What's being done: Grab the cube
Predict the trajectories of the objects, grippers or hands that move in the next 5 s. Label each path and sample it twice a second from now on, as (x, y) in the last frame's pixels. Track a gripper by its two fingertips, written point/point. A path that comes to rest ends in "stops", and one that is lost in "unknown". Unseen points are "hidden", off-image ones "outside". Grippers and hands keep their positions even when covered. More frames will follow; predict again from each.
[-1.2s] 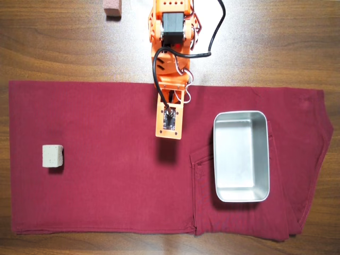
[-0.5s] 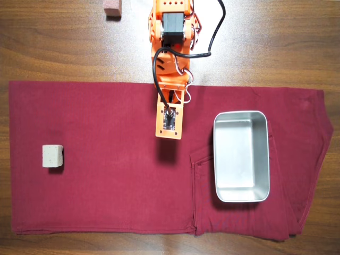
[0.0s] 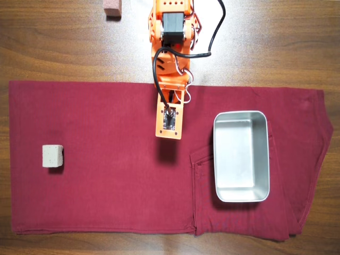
beige cube: (53, 156) (53, 156) (53, 156) (52, 155) hidden (147, 201) hidden hidden hidden (230, 157) (230, 157)
orange robot gripper: (173, 104)/(168, 104) (133, 132)/(120, 120) (92, 160)/(73, 137) (63, 172)/(45, 146) (53, 162)/(44, 145) (136, 198)/(116, 190) (199, 184)/(175, 187) (252, 156)/(226, 168) (249, 166)/(220, 176) (184, 176)/(177, 176) (173, 133)/(167, 132)

